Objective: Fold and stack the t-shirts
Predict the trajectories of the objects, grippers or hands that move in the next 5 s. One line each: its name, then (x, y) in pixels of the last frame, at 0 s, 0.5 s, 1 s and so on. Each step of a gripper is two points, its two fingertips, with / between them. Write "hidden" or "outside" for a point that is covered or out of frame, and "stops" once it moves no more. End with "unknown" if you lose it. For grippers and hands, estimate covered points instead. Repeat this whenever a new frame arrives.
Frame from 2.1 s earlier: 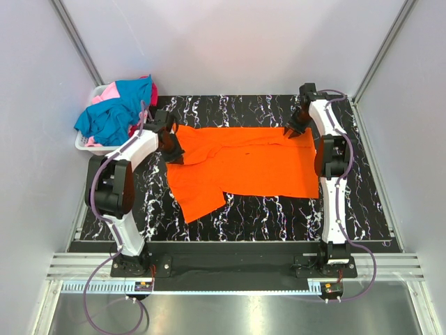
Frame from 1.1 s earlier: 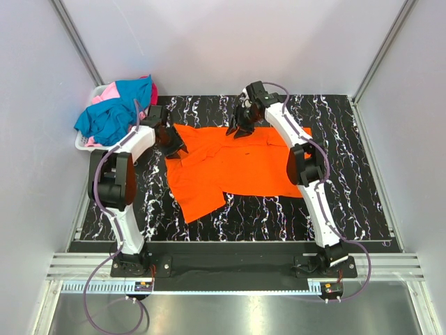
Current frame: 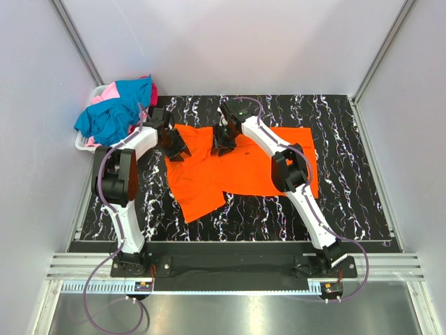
robot's left gripper: (184, 159)/(190, 154) (183, 161)/(189, 156) (182, 161)/(188, 156) (182, 161)/(188, 156) (182, 161)/(188, 156) (181, 164)/(187, 160) (179, 164)/(185, 160) (177, 163)/(183, 159) (170, 182)/(177, 177) (176, 214)/(186, 207) (181, 224)/(191, 217)
robot's right gripper: (212, 155)/(219, 155) (212, 154)/(218, 155) (212, 154)/(218, 155) (211, 152)/(217, 153) (211, 155)/(215, 156) (214, 156)/(214, 156) (217, 155)/(217, 155) (220, 162)/(228, 162) (264, 160)/(274, 162) (273, 178)/(284, 181) (274, 180)/(286, 184)

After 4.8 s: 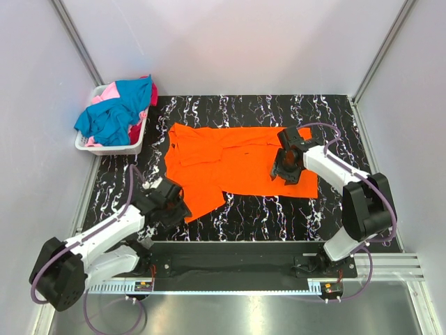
robot's left gripper: (180, 222)/(190, 214) (185, 219)/(190, 215) (186, 216)/(186, 216) (181, 212)/(181, 212) (179, 211)/(179, 211) (179, 209)/(179, 209) (173, 208)/(173, 208) (163, 210)/(163, 210) (161, 188)/(161, 188) (162, 162)/(162, 162) (167, 158)/(169, 157)
robot's right gripper: (274, 179)/(285, 183) (274, 180)/(285, 184) (283, 178)/(293, 183) (303, 190)/(310, 197) (311, 195)/(317, 202) (314, 193)/(314, 194) (318, 193)/(318, 193) (321, 194)/(321, 194) (323, 173)/(323, 173) (315, 149)/(315, 149) (302, 139)/(308, 146)

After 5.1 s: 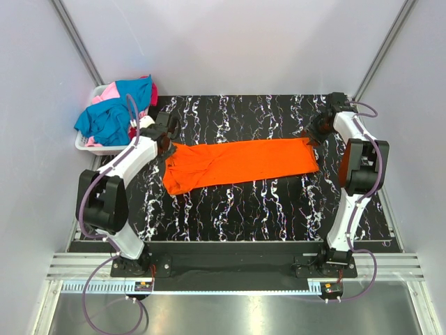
robot's left gripper: (164, 157)/(167, 154) (168, 159)/(175, 154) (186, 174)/(190, 172) (176, 190)/(184, 186) (171, 188)/(180, 183) (177, 184)/(179, 183) (176, 183)/(176, 183) (167, 187)/(167, 187) (162, 190)/(170, 185) (171, 184)/(179, 179) (175, 180)/(182, 176)
robot's right gripper: (301, 137)/(307, 143) (290, 147)/(296, 152) (248, 147)/(254, 150) (235, 161)/(242, 163) (231, 165)/(238, 168) (232, 166)/(239, 169) (238, 175)/(244, 177) (246, 179)/(251, 180) (249, 178)/(255, 179) (234, 165)/(240, 166) (215, 170)/(221, 171)

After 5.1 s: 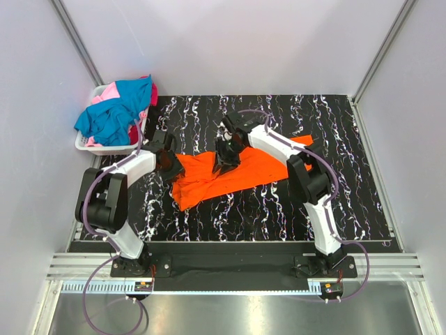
robot's left gripper: (176, 179)/(183, 175) (177, 179)/(183, 175) (177, 177)/(182, 174) (179, 176)/(179, 176) (178, 171)/(178, 171) (178, 171)/(178, 171) (178, 171)/(178, 171) (177, 170)/(177, 170) (176, 160)/(176, 160) (179, 155)/(179, 155) (176, 155)/(180, 152)
robot's right gripper: (214, 173)/(220, 174) (210, 176)/(216, 177) (211, 177)/(216, 178) (215, 178)/(215, 178) (215, 174)/(215, 174) (213, 177)/(218, 178) (216, 177)/(216, 177) (214, 168)/(214, 168) (213, 157)/(213, 157) (216, 162)/(216, 162) (218, 160)/(219, 160)

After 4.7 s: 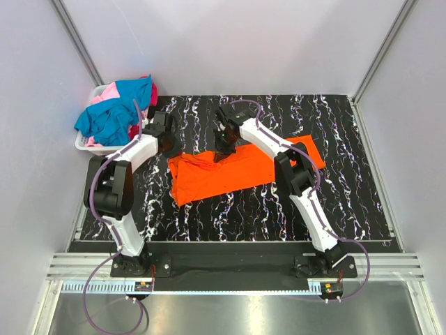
robot's left gripper: (179, 153)/(180, 153) (174, 156)/(179, 152) (173, 155)/(179, 151) (183, 171)/(186, 169) (188, 161)/(190, 160) (185, 158)/(187, 157) (182, 159)/(186, 156) (194, 171)/(200, 169) (193, 174)/(199, 172) (196, 163)/(201, 162) (193, 146)/(199, 143)
robot's right gripper: (216, 161)/(216, 161) (220, 154)/(221, 154) (230, 154)/(231, 154) (216, 166)/(218, 166) (206, 164)/(208, 163) (212, 163)/(213, 163) (245, 141)/(250, 141) (264, 146)/(275, 145) (281, 152)/(292, 153) (277, 162)/(286, 165) (259, 180)/(268, 184)

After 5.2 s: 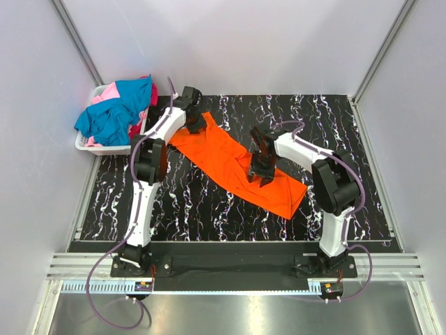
orange t-shirt: (238, 167) (238, 167) (238, 167) (238, 167) (240, 167) (247, 166) (242, 171) (241, 167) (243, 159) stops
robot's left gripper: (199, 132)/(204, 129) (198, 112)/(205, 109) (206, 161)/(212, 159) (231, 171)/(236, 169) (241, 187)/(247, 187) (239, 192)/(244, 191) (219, 194)/(225, 193) (203, 198)/(210, 197) (212, 190)/(218, 190) (225, 194)/(232, 194) (229, 210)/(239, 212)
robot's right gripper: (251, 183)/(260, 186) (247, 146)/(259, 147) (219, 143)/(225, 144) (210, 142)/(215, 143) (212, 144)/(217, 146) (223, 135)/(229, 137) (237, 125)/(243, 128) (239, 122)/(244, 125) (244, 114)/(249, 118) (249, 103)/(257, 106) (271, 152)/(281, 156)

